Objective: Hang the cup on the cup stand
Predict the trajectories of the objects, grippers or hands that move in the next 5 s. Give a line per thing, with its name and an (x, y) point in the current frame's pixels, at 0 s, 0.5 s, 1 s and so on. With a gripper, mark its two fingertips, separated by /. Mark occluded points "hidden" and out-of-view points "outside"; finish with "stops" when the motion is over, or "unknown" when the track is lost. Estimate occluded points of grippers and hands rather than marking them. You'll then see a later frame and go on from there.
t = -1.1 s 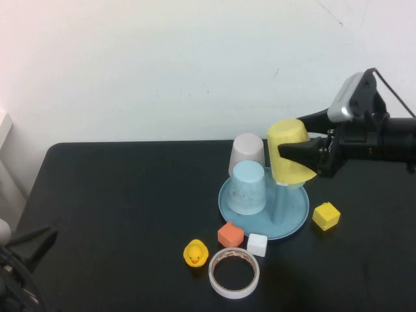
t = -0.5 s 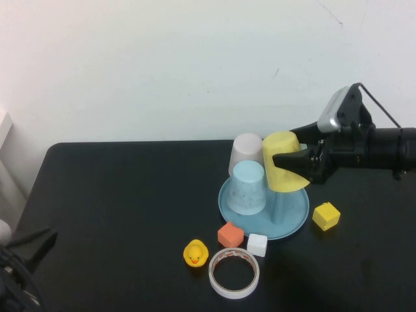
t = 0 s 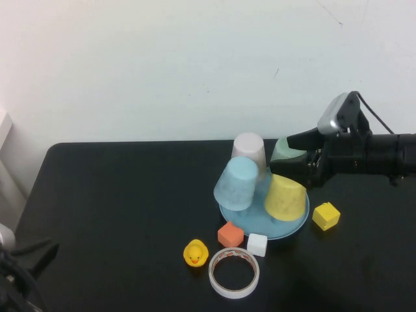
robot's left gripper: (59, 248)/(59, 248) (40, 296)/(41, 296) (31, 300)/(31, 300) (31, 302)/(31, 302) (32, 302)/(32, 302) (32, 302)/(32, 302) (32, 303)/(32, 303) (32, 303)/(32, 303) (32, 303)/(32, 303) (10, 287)/(10, 287) outside
robot's right gripper: (272, 167)/(289, 146) (360, 84)/(361, 83) (411, 84)/(411, 84) outside outside outside outside outside stops

